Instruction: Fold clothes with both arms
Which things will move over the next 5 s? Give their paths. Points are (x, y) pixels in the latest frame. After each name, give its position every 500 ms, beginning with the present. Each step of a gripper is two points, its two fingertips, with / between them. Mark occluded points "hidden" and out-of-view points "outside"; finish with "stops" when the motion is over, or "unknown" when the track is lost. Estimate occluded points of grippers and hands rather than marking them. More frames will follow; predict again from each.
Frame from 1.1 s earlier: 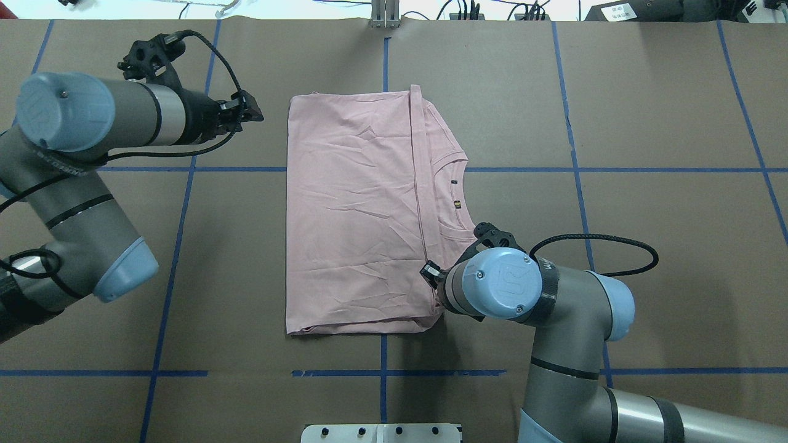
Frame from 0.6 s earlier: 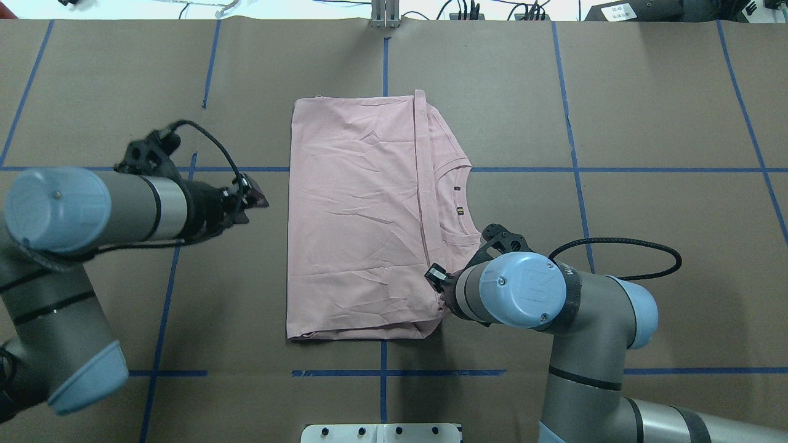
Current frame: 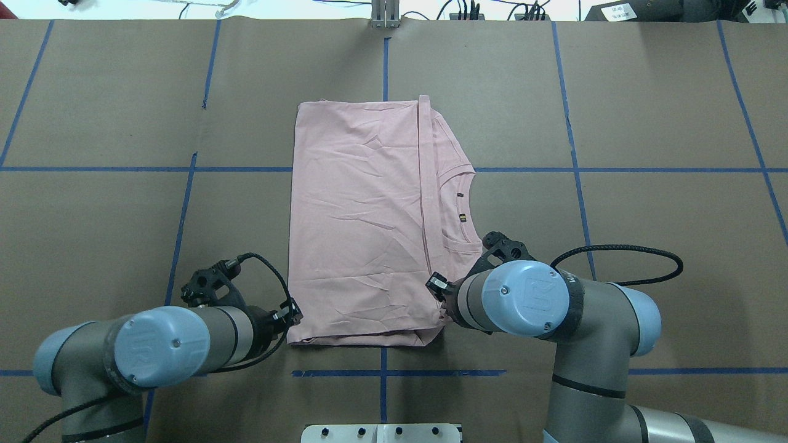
pink T-shirt: (378, 223) (378, 223) (378, 223) (378, 223) (378, 223) (383, 232) (393, 232) (397, 209) (398, 196) (398, 189) (399, 187)
robot's left gripper: (277, 330)/(297, 316) (281, 355)/(301, 342) (285, 339)/(305, 326) (285, 339)/(304, 327) (296, 335)/(297, 334) (303, 333)/(303, 332) (306, 301)/(307, 301) (313, 177)/(314, 176) (315, 146)/(316, 146) (313, 132)/(315, 131) (271, 85)/(288, 79)
robot's right gripper: (446, 304)/(448, 305) (446, 305)/(448, 306) (445, 304)/(447, 305) (445, 303)/(446, 305) (444, 303)/(446, 305) (448, 306)/(450, 307) (461, 307)/(462, 309) (454, 204)/(455, 206) (456, 164)/(458, 165) (447, 140)/(448, 142) (471, 81)/(493, 98)

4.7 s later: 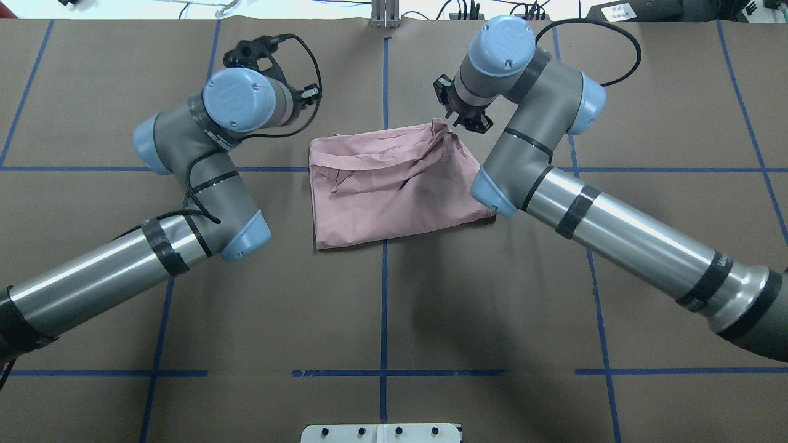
robot's left gripper: (293, 107)/(300, 104) (266, 85)/(284, 78) (162, 71)/(182, 69) outside outside outside outside outside outside stops
robot's right gripper: (452, 116)/(457, 121) (487, 68)/(519, 92) (593, 46)/(633, 64) (761, 53)/outside outside outside outside stops

